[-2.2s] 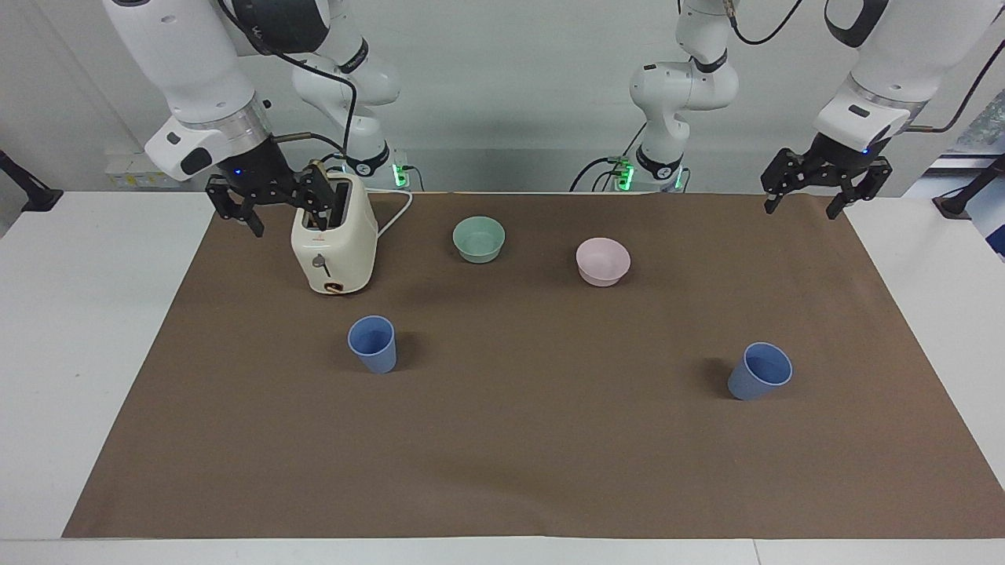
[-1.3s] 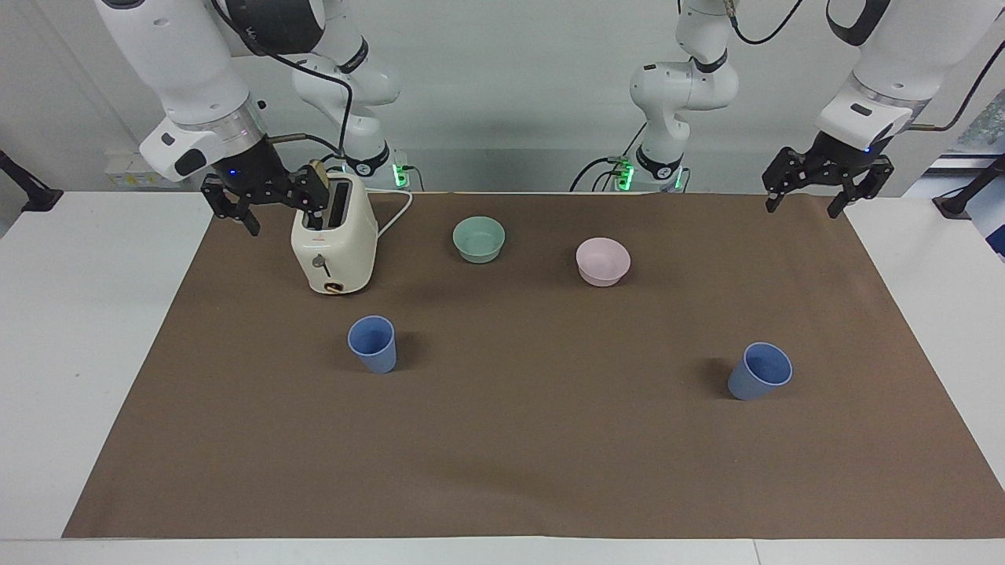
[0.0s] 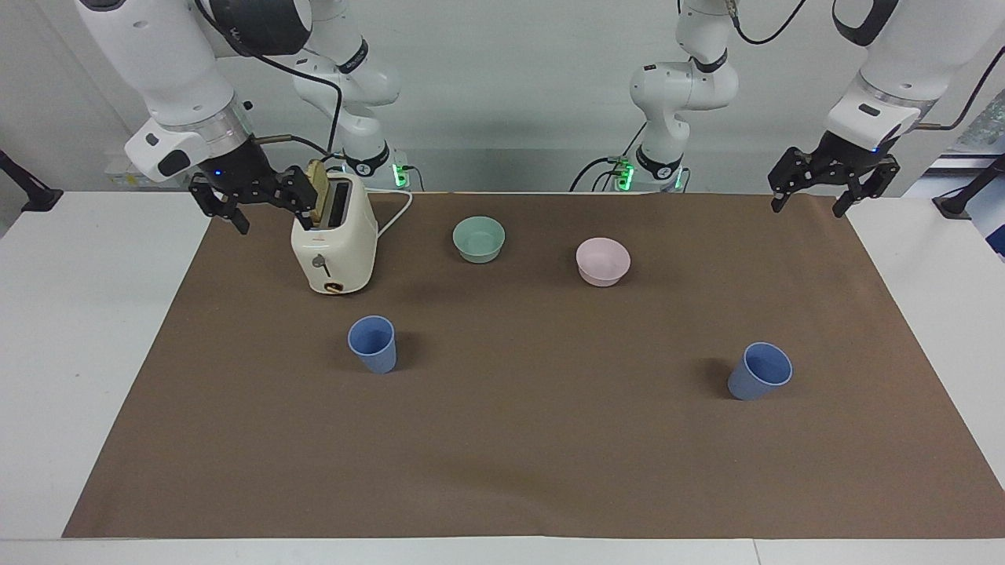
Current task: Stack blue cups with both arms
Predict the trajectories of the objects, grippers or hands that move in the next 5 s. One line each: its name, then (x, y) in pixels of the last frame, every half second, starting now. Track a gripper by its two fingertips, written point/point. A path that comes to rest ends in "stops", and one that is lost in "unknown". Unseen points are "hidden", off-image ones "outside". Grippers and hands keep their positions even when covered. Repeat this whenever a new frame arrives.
blue cup: (760, 370) (760, 370) (760, 370) (760, 370) (760, 370) (760, 370) (748, 368) (681, 351) (567, 323) (554, 319) (554, 319)
robot's left gripper: (780, 208)/(837, 212) (783, 211)/(841, 214) (785, 217)/(844, 221) (790, 276)/(847, 279) (783, 349)/(835, 352) (769, 370)/(805, 373) (780, 372)/(782, 372) (700, 353)/(702, 353) (581, 325)/(583, 325) (559, 318)/(590, 321) (630, 287)/(678, 291)
robot's right gripper: (248, 229)/(306, 226) (248, 229)/(306, 226) (248, 229)/(306, 226) (248, 229)/(306, 226) (248, 229)/(306, 226) (248, 229)/(306, 226) (248, 229)/(306, 226) (248, 229)/(306, 226) (250, 229)/(308, 226) (254, 227)/(310, 224) (273, 258)/(326, 255)

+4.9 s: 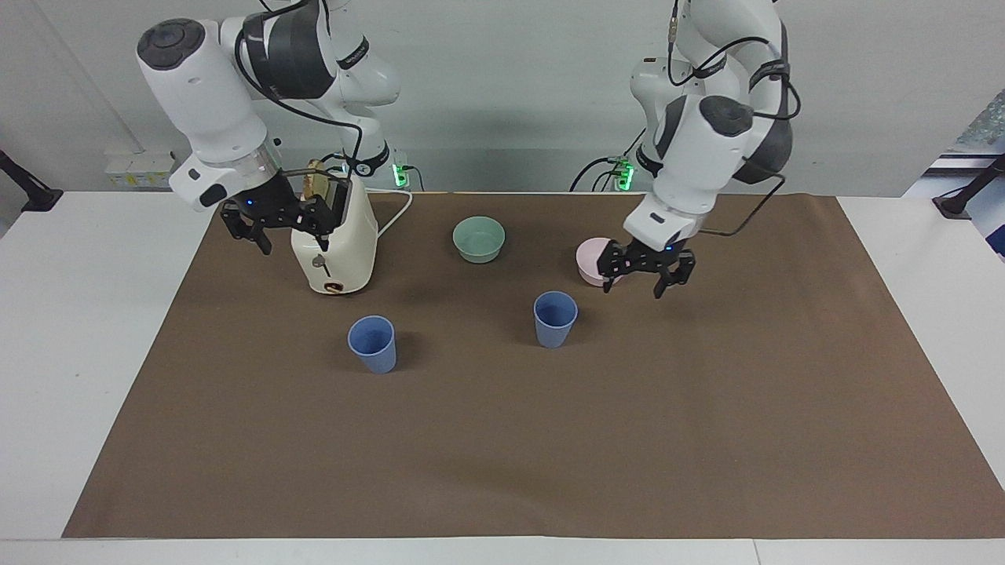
blue cup: (372, 344) (372, 344) (372, 344) (372, 343) (375, 339) (410, 324) (476, 299) (543, 284) (561, 291) (558, 304) (554, 313)
robot's left gripper: (611, 291)/(658, 296) (754, 261)/(807, 265) (800, 216)/(857, 218) (791, 208)/(846, 210) stops
robot's right gripper: (271, 251)/(324, 248) (305, 310)/(353, 306) (325, 339)/(370, 335) (345, 345)/(363, 343) (358, 344)/(360, 344) (365, 332)/(367, 332) (454, 296)/(456, 296) (533, 275)/(535, 275) (538, 292)/(540, 292) (533, 298)/(542, 297) (493, 292)/(539, 291)

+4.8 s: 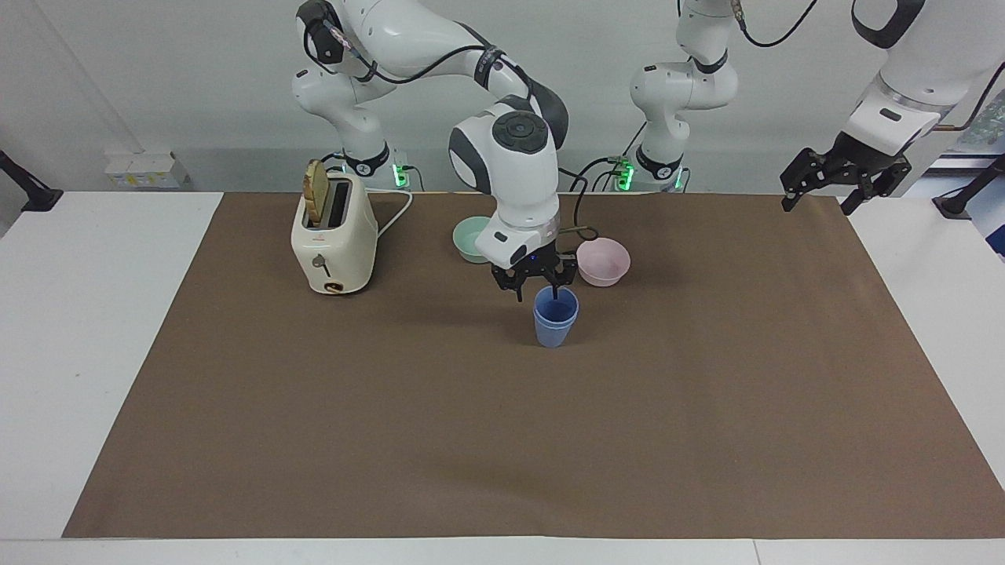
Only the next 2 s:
robot's right gripper: (520, 298)/(551, 296) (410, 269)/(464, 269) (297, 229)/(356, 229) (249, 225)/(308, 224) (255, 224)/(313, 223)

